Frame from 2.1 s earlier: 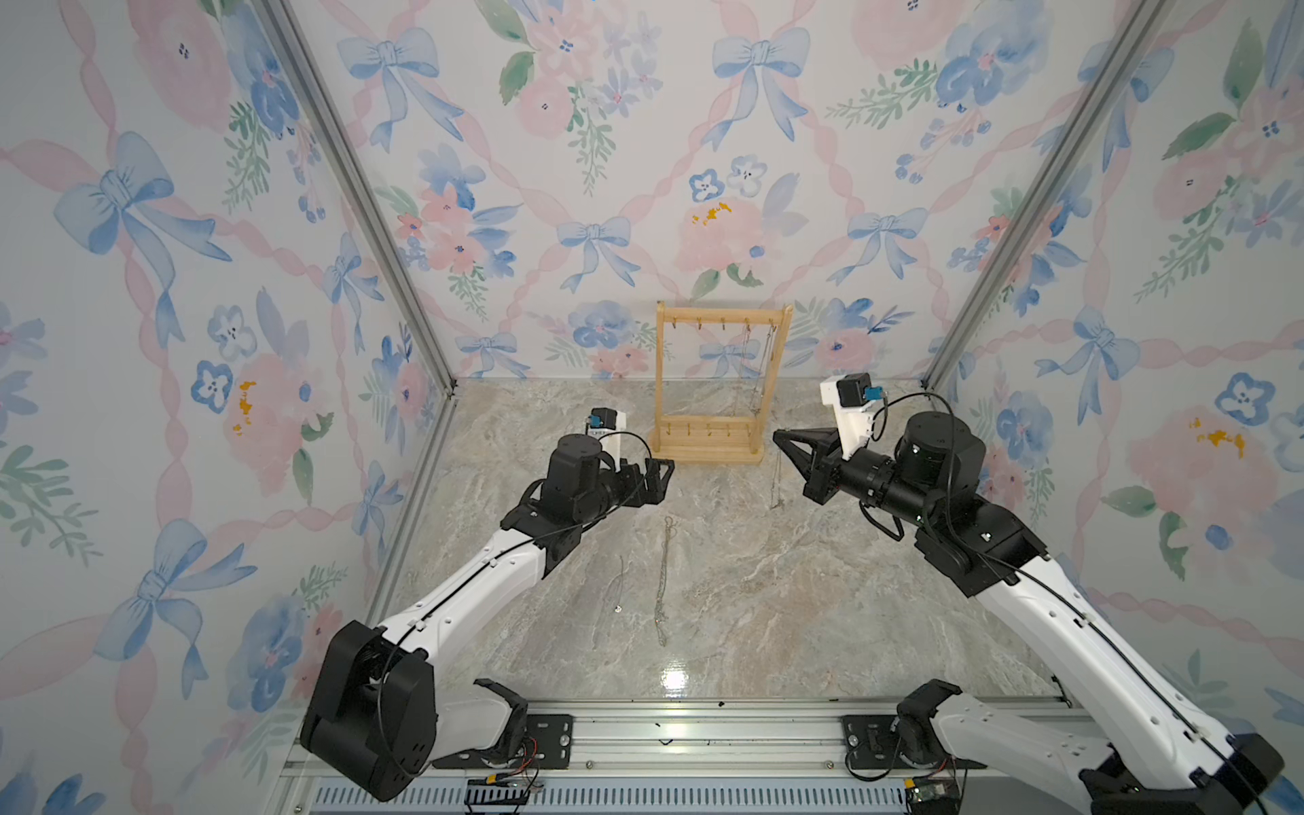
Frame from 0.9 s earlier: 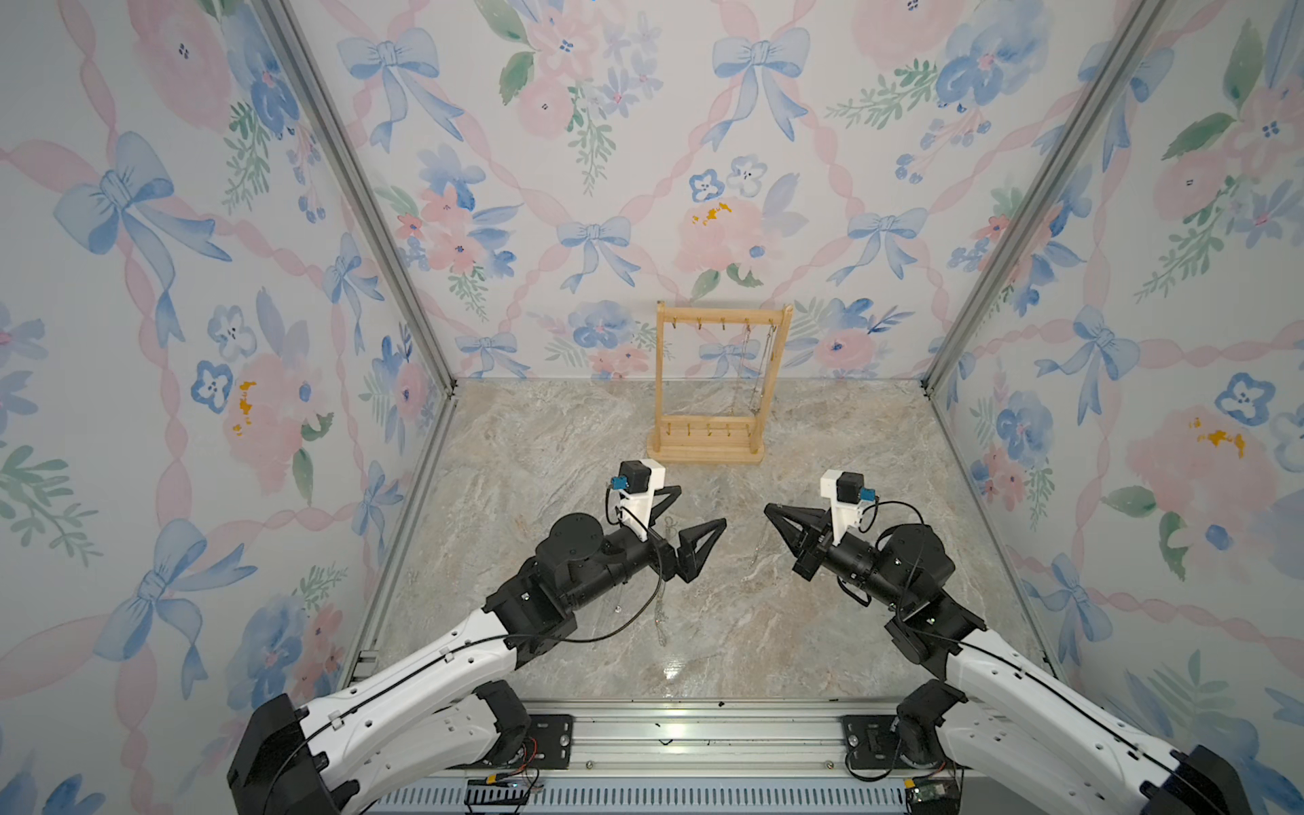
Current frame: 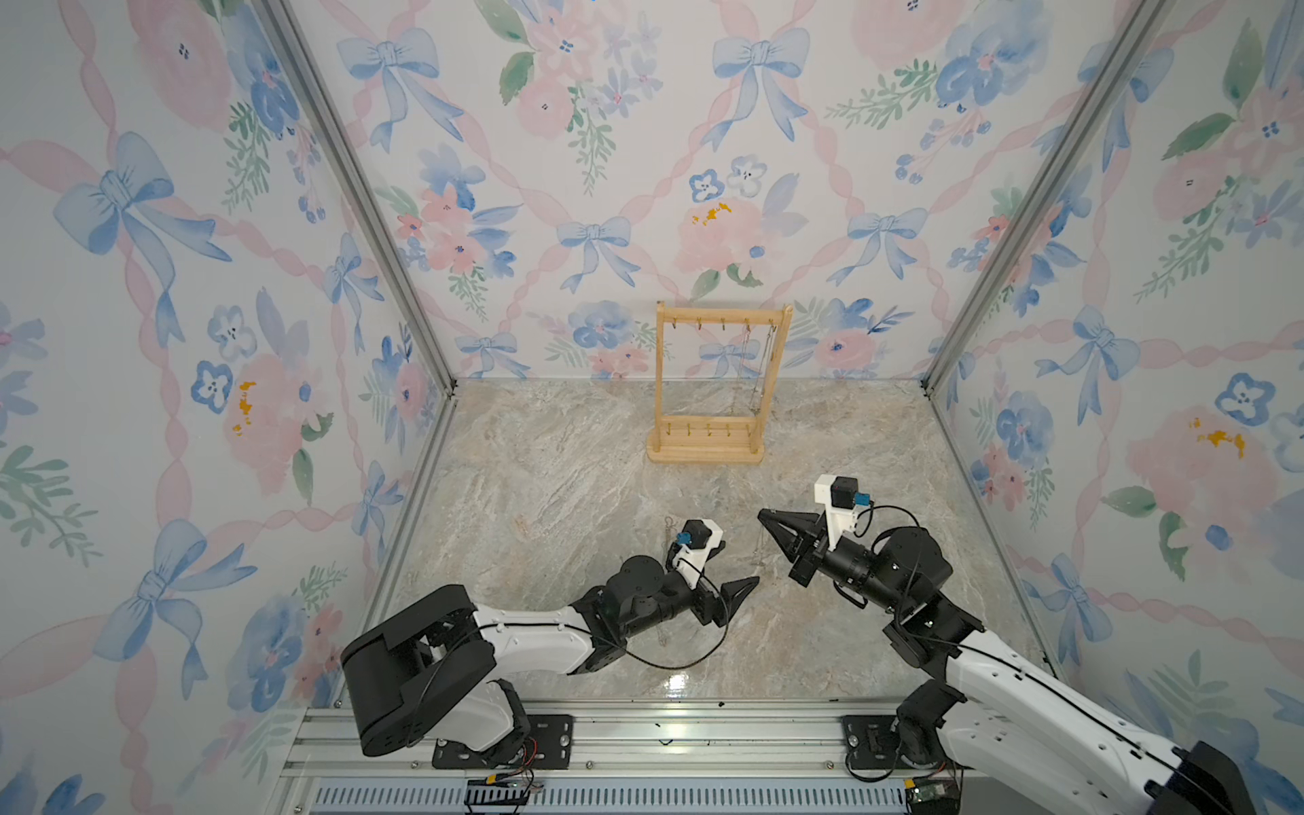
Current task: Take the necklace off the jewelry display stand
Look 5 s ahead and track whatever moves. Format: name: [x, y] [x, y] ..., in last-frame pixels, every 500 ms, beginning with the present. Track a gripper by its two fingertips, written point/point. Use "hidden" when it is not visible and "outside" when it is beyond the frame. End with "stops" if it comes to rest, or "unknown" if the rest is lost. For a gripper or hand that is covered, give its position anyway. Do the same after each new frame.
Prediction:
thin chain necklace: [758, 548] [758, 550] [758, 550] [756, 553] [744, 567] [723, 595] [725, 628] [723, 628] [720, 615] stops
robot's left gripper: [727, 546]/[758, 581] [750, 537]/[774, 565] [767, 548]/[773, 555] [771, 554]/[771, 555] [749, 572]/[749, 573] [726, 607]/[727, 608] [733, 653]/[734, 654] [731, 659]/[732, 660] [727, 636]/[727, 636] [724, 628]/[725, 629] [721, 621]/[726, 625]
robot's right gripper: [759, 514]/[760, 513] [759, 517]/[759, 516] [759, 517]/[759, 516] [759, 518]/[759, 517] [741, 531]/[741, 530] [721, 563]/[721, 562] [721, 594]/[722, 593] [721, 593]/[721, 593] [723, 572]/[724, 572] [713, 571]/[713, 571] [709, 571]/[710, 570]

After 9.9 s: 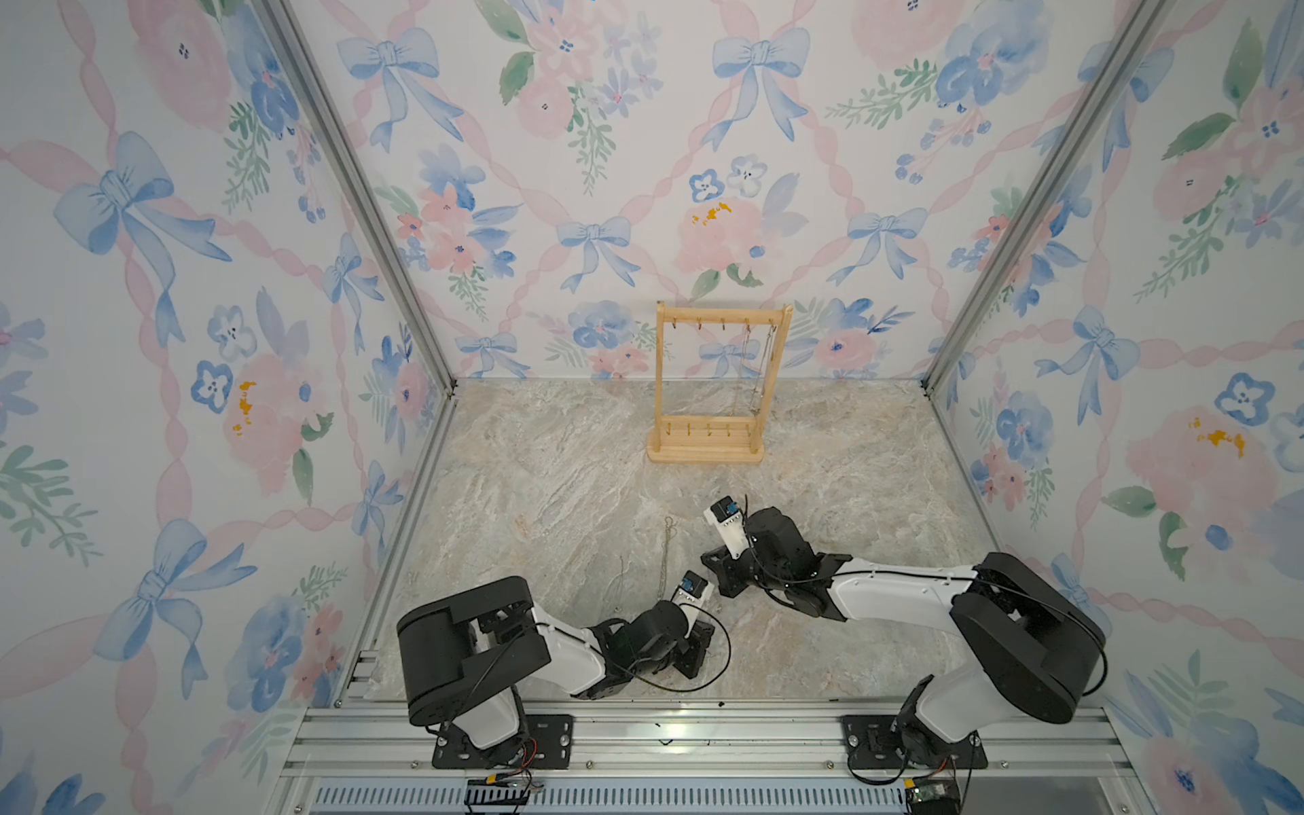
robot's left gripper: [711, 631]/[712, 631] [704, 630]/[705, 631] [705, 629]/[706, 629] [706, 628]/[707, 629] [706, 628]/[707, 629] [706, 628]/[707, 629] [707, 625]/[712, 628] [700, 619]/[712, 626] [703, 575]/[728, 590] [680, 495]/[731, 520] [626, 463]/[677, 476]
robot's right gripper: [703, 559]/[704, 558] [697, 552]/[698, 551] [701, 549]/[703, 548] [703, 548]/[708, 546] [709, 542]/[715, 540] [713, 538]/[720, 536] [718, 537]/[726, 535] [730, 530]/[740, 527] [795, 512]/[808, 511] [808, 507]/[825, 508] [804, 509]/[822, 511]

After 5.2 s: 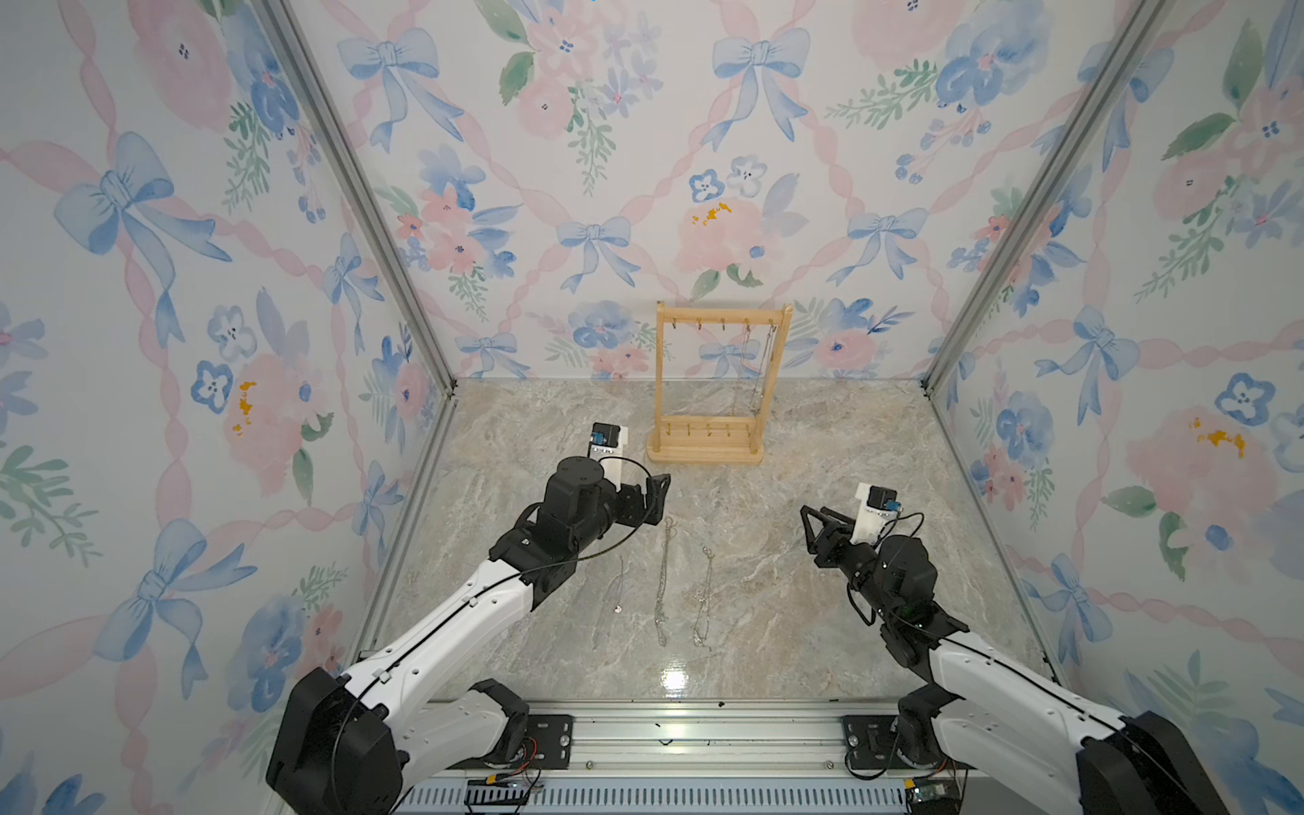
robot's right gripper: [804, 508]/[822, 510] [801, 453]/[815, 453] [754, 359]/[759, 359] [741, 342]/[749, 342] [740, 343]/[748, 343] [741, 344]/[745, 344] [744, 337]/[745, 337] [745, 337]/[745, 337] [748, 335]/[749, 335] [746, 327]/[747, 327] [755, 316]/[756, 316]

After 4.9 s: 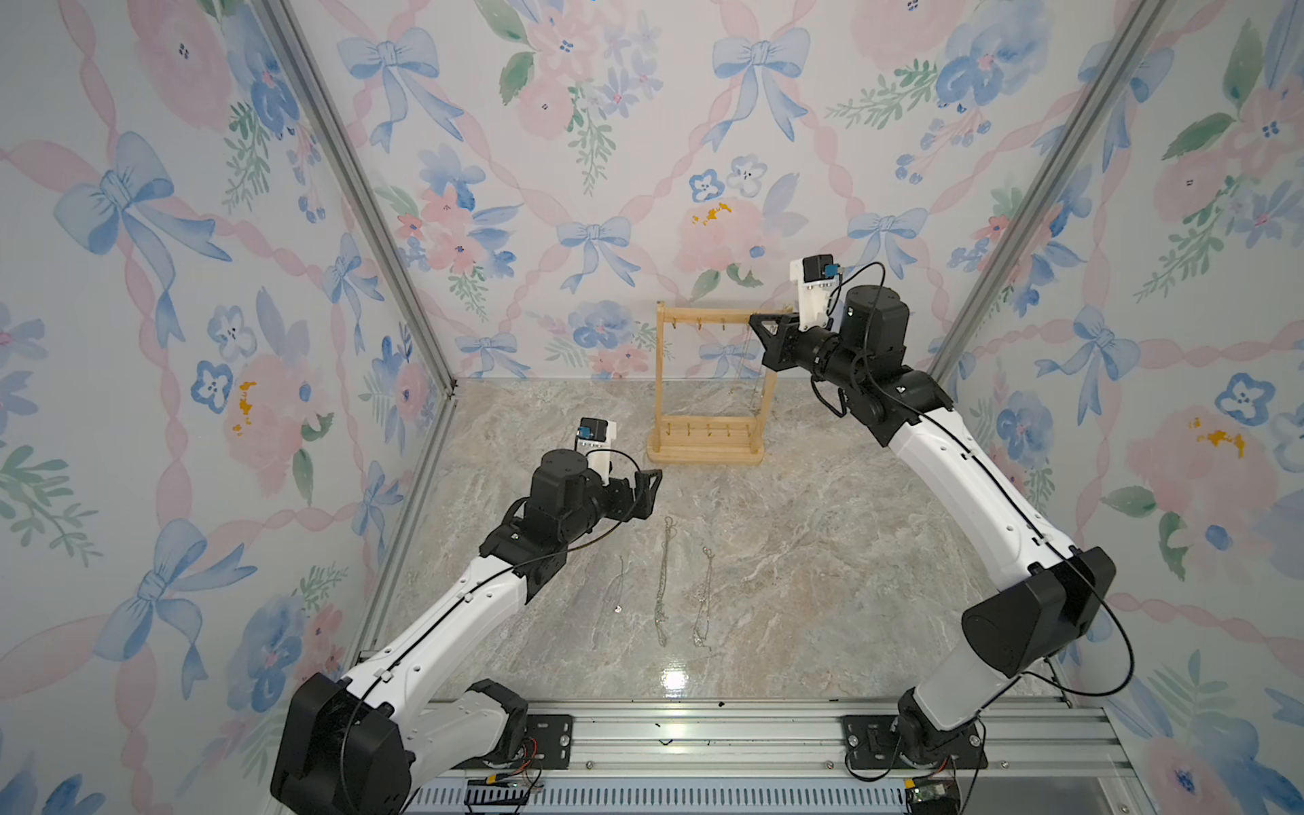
thin chain necklace: [744, 363] [770, 395] [789, 460] [790, 502] [790, 544] stops
robot's left gripper: [613, 466]/[660, 474] [617, 467]/[664, 476] [639, 473]/[685, 490] [665, 482]/[708, 511] [697, 507]/[735, 550] [739, 561]/[774, 603] [768, 559]/[793, 603] [790, 535]/[808, 573] [796, 544]/[805, 563] [795, 548]/[803, 564] [797, 555]/[798, 559]
robot's right gripper: [751, 319]/[752, 318] [778, 350]/[779, 350] [796, 417]/[797, 417] [803, 484]/[804, 484] [798, 508]/[798, 508] stops

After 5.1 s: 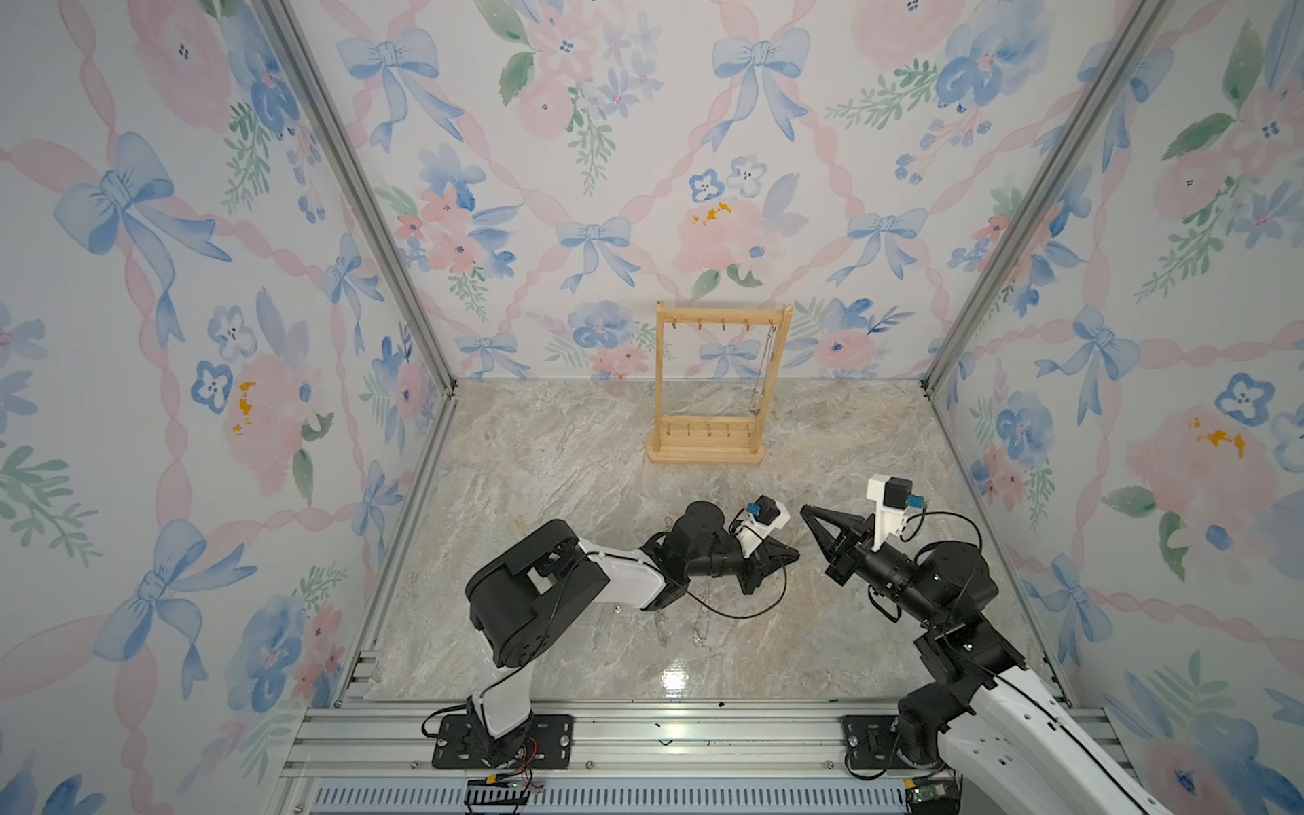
thin chain necklace: [795, 544] [784, 554] [767, 588] [760, 617] stops
robot's left gripper: [797, 555]/[798, 558] [783, 575]/[784, 576] [766, 623]/[767, 623] [759, 652]/[760, 653] stops
robot's right gripper: [803, 509]/[803, 509] [793, 515]/[793, 515] [768, 547]/[769, 547] [763, 576]/[763, 576] [753, 571]/[753, 571] [751, 565]/[751, 564] [758, 570]/[758, 570] stops

